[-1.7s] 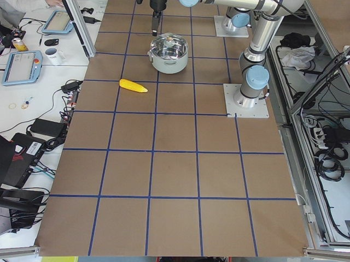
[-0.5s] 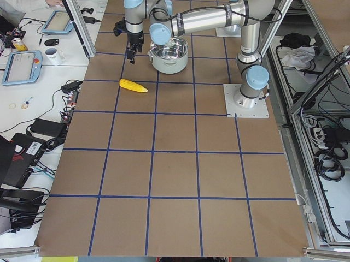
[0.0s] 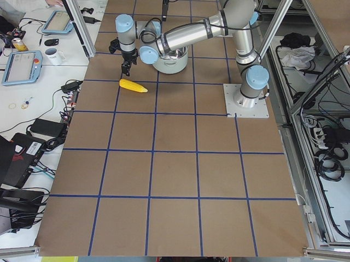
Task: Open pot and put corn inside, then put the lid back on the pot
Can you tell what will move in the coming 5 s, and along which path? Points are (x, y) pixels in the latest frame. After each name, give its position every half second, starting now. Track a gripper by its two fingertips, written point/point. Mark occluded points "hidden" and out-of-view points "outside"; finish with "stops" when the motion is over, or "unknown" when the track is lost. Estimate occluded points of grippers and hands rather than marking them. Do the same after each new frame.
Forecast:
yellow corn cob: (133, 86) (133, 86) (133, 86) (133, 85) (132, 83) (135, 72) (141, 59) (152, 42) (159, 37) (164, 41) (168, 45)
glass pot lid: (169, 45) (169, 45) (169, 45) (169, 45) (169, 44) (165, 28) (161, 10) hidden hidden hidden (156, 1)
robot's left gripper: (129, 77)/(135, 66) (127, 86)/(133, 76) (127, 92)/(133, 82) (130, 93)/(133, 85) (129, 89)/(131, 84) (132, 79)/(133, 75) (139, 64)/(139, 60) (150, 43)/(150, 40) (164, 41)/(163, 38) (168, 47)/(168, 44) (166, 49)/(166, 46)
robot's right gripper: (163, 22)/(164, 15) (167, 39)/(168, 32) (169, 46)/(170, 38) (169, 47)/(169, 40) (168, 44)/(168, 40) (164, 33)/(164, 28) (159, 8)/(159, 4) outside stops

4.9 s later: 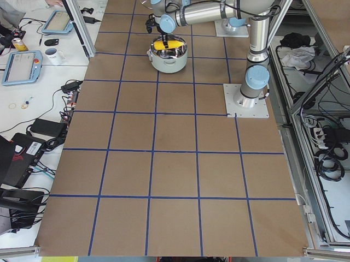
yellow corn cob: (168, 45) (168, 48) (168, 51) stops
glass pot lid: (156, 1) hidden hidden hidden hidden (157, 10) (161, 24) (165, 34) (168, 42) stops
robot's left gripper: (167, 49)/(166, 46) (166, 50)/(165, 43) (162, 48)/(162, 39) (150, 48)/(150, 38) (146, 51)/(146, 41) (146, 46)/(146, 36) stops
robot's right gripper: outside outside outside outside outside (158, 10)/(158, 6) (159, 22)/(160, 18) (163, 34)/(164, 30) (167, 40)/(169, 36) stops

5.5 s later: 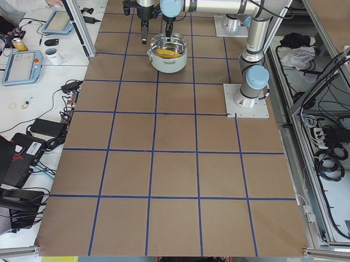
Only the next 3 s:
robot's right gripper: (168, 42)/(169, 38) (167, 42)/(169, 38) (167, 41)/(168, 36) (159, 20)/(159, 14) outside outside outside

